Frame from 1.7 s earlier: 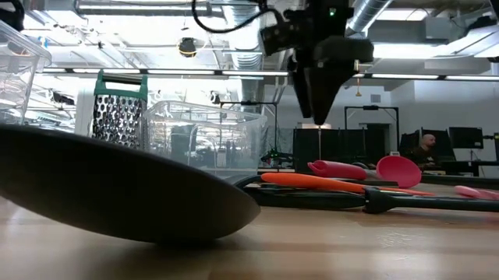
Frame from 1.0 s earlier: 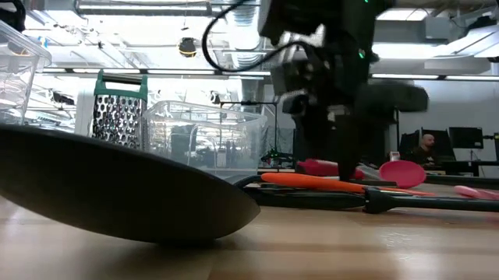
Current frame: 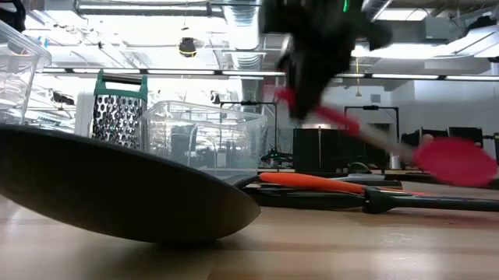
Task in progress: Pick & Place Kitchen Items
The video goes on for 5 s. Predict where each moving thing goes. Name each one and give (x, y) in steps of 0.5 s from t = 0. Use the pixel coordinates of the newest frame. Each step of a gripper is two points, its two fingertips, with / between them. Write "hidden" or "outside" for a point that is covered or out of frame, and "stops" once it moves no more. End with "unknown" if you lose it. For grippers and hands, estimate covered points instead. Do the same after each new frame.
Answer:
robot's left gripper: outside outside outside outside outside outside outside outside (226, 60)/(239, 31) (236, 145)/(257, 132) (244, 173)/(267, 167)
robot's right gripper: (295, 113)/(292, 113) outside outside outside outside outside outside outside outside outside outside

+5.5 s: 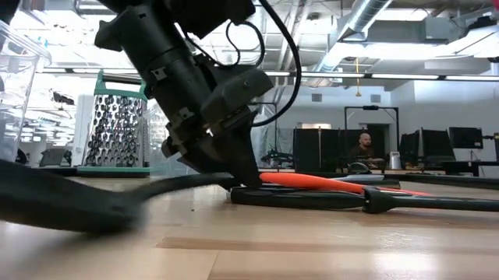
black serving spoon: (94, 198) (90, 189) (109, 104) (141, 51) (165, 21) (173, 23) (172, 22) (196, 30) (232, 45) hidden hidden
robot's left gripper: (239, 191)/(256, 189) (242, 193)/(246, 192) (262, 95)/(266, 92) outside outside outside outside outside outside outside outside

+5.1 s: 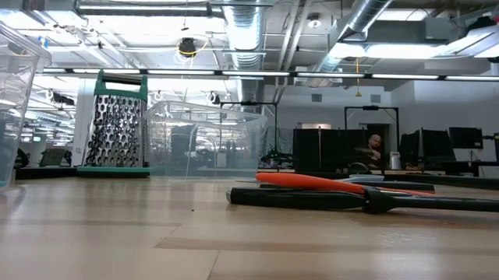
grey silicone spatula: (346, 180) (346, 180) (346, 180) (346, 180) (346, 180) (346, 180) (346, 180) (346, 180) (346, 180) (346, 180) (338, 162)
robot's left gripper: outside outside outside outside outside outside (276, 65)/(294, 53) (313, 100)/(335, 94) (338, 131)/(363, 129) (340, 175)/(364, 179) (342, 193)/(346, 194)

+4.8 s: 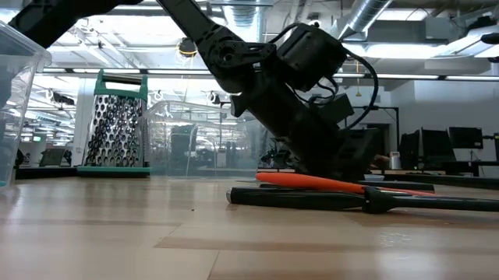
grey silicone spatula: (346, 180) (327, 134) (308, 87) (265, 39) (204, 10) hidden hidden hidden hidden hidden hidden
robot's left gripper: (339, 188)/(357, 191) (344, 185)/(346, 185) (316, 89)/(317, 89) (250, 30)/(250, 29) (221, 1)/(218, 2) outside outside outside outside outside outside
robot's right gripper: outside outside outside outside outside outside outside/(222, 9) outside/(210, 11) outside outside outside

